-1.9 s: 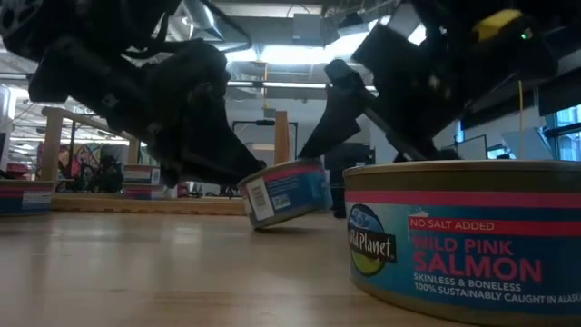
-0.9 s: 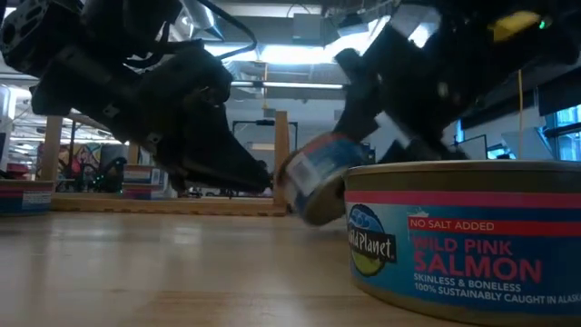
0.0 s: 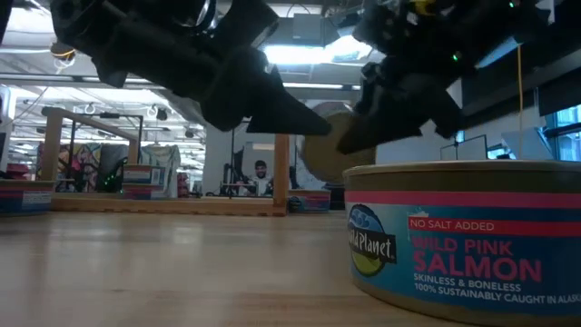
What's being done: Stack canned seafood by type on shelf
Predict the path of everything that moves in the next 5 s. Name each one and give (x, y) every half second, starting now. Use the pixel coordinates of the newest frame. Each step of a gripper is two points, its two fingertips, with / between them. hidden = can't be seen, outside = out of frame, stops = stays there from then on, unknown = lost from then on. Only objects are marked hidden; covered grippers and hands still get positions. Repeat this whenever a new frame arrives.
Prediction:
blue and pink salmon can: (337, 147) (322, 119) (265, 113) (193, 119) (139, 144) (130, 174) (121, 184) (121, 184) (122, 183) (119, 192) (110, 192)
robot's left gripper: (320, 124)/(329, 128) (324, 119)/(329, 121) (289, 107)/(293, 110) (178, 124)/(182, 131) (134, 141)/(141, 153) (125, 172)/(132, 184) (115, 179)/(118, 193) (111, 183)/(114, 203) (120, 174)/(119, 193) (137, 179)/(137, 198) (118, 167)/(114, 186)
robot's right gripper: (337, 145)/(332, 135) (322, 125)/(319, 119) (400, 101)/(372, 91) (426, 157)/(398, 141) (414, 148)/(392, 136) stops

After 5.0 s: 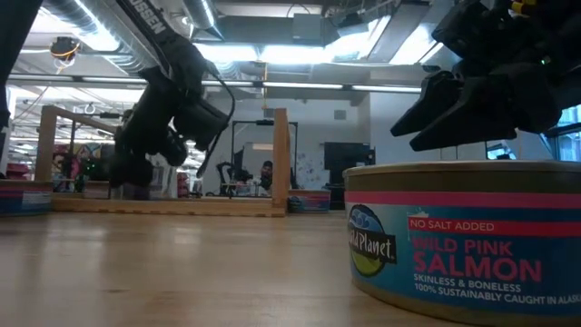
blue and pink salmon can: (13, 198) (13, 198) (13, 198) (13, 198) (36, 198) (144, 202) (264, 206) (284, 207) (291, 207) (309, 205) (327, 204)
robot's left gripper: (118, 167)/(114, 186) (115, 139)/(117, 151) (18, 137)/(1, 152) (24, 164)/outside (60, 175)/(33, 184) (167, 194)/(156, 196) (300, 161)/(300, 157) (272, 169)/(266, 164) (264, 191)/(255, 198) (281, 194)/(268, 210) (297, 212)/(294, 220)
robot's right gripper: (411, 148)/(391, 134) (410, 148)/(391, 134) (410, 147)/(391, 133) (407, 143)/(389, 131) (407, 142)/(389, 130) (407, 142)/(389, 130) (404, 136)/(386, 125) (400, 91)/(371, 98) (358, 145)/(326, 131) (350, 193)/(316, 166) (361, 228)/(326, 177)

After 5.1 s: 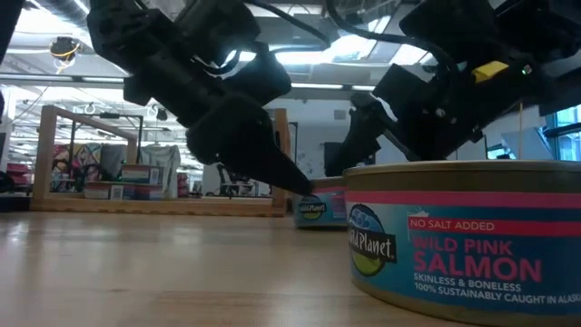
blue and pink salmon can: (330, 203) (332, 194) (335, 176) (349, 149) (339, 109) (333, 99) (287, 112) (177, 115) (118, 132) (108, 152) (106, 160)
robot's left gripper: (297, 211)/(296, 218) (296, 211)/(298, 212) (289, 221)/(291, 221) (291, 166)/(295, 160) (309, 117)/(315, 118) (327, 88)/(332, 88) (298, 85)/(302, 85) (163, 113)/(163, 120) (122, 125)/(128, 138) (116, 146)/(122, 159) (113, 157)/(117, 171)
robot's right gripper: (362, 229)/(327, 178) (356, 223)/(327, 174) (346, 211)/(331, 187) (365, 177)/(356, 162) (344, 136)/(341, 130) (339, 127)/(336, 123) (384, 100)/(362, 109) (399, 135)/(380, 134) (396, 139)/(380, 137) stops

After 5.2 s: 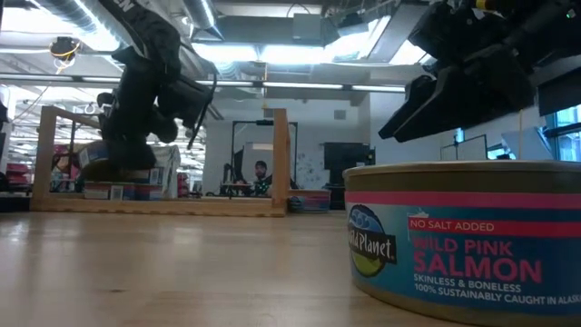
robot's left gripper: (108, 158)/(112, 172) (108, 159)/(111, 173) (113, 159)/(118, 173) (109, 157)/(113, 171) (105, 150)/(111, 175) (110, 150)/(117, 175) (110, 151)/(118, 175) (112, 149)/(117, 173) (154, 115)/(167, 131) (221, 97)/(239, 86) (307, 66)/outside
robot's right gripper: (395, 139)/(380, 137) (395, 139)/(380, 137) (395, 139)/(380, 137) (395, 139)/(380, 137) (395, 139)/(380, 137) (395, 139)/(380, 137) (396, 140)/(380, 137) (395, 140)/(380, 137) (395, 139)/(380, 137) (420, 124)/(391, 139) (469, 105)/(412, 129)

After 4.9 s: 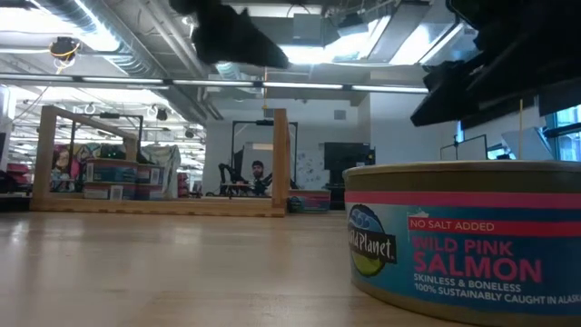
blue and pink salmon can: (479, 243) (471, 241) (412, 229) (314, 216) (314, 216) (315, 215) (319, 205) (320, 202) (319, 185) (379, 133) (335, 121)
robot's left gripper: (291, 60)/outside (376, 133)/(426, 59) (334, 200)/(364, 203) (313, 141)/(321, 119) (327, 141)/(328, 138) (291, 183)/(291, 183) (285, 213)/(285, 213) (288, 206)/(288, 205) (305, 171)/(305, 169) (331, 104)/(331, 102) (343, 97)/(346, 100)
robot's right gripper: (465, 101)/(411, 124) (462, 120)/(404, 143) (449, 129)/(397, 142) (413, 133)/(381, 129) (426, 119)/(381, 124) (403, 159)/(340, 137) (366, 229)/(323, 172) (352, 242)/(311, 179) (356, 218)/(330, 178) (402, 131)/(379, 116) (360, 103)/(347, 98)

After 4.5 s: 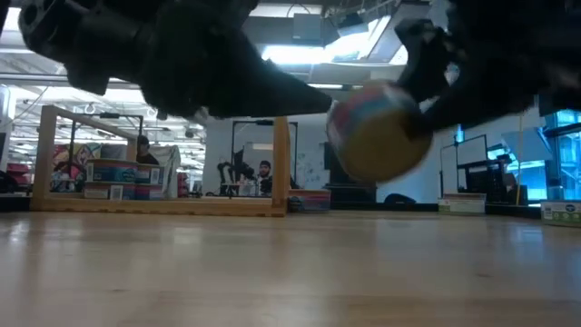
blue and pink salmon can: (379, 133) (335, 121) (290, 110) (247, 123) (206, 152) (180, 173) (180, 182) (180, 185) (182, 188) (184, 192) (184, 193)
robot's left gripper: (331, 104)/(331, 102) (343, 97)/(346, 100) (312, 100)/(315, 107) (220, 116)/(225, 120) (188, 150)/(194, 158) (185, 172)/(189, 183) (181, 181)/(185, 193) (184, 181)/(187, 193) (184, 181)/(189, 192) (182, 180)/(193, 201) (203, 170)/(218, 181)
robot's right gripper: (402, 131)/(379, 116) (360, 103)/(347, 98) (401, 92)/(368, 90) (427, 148)/(396, 138) (411, 159)/(393, 151) stops

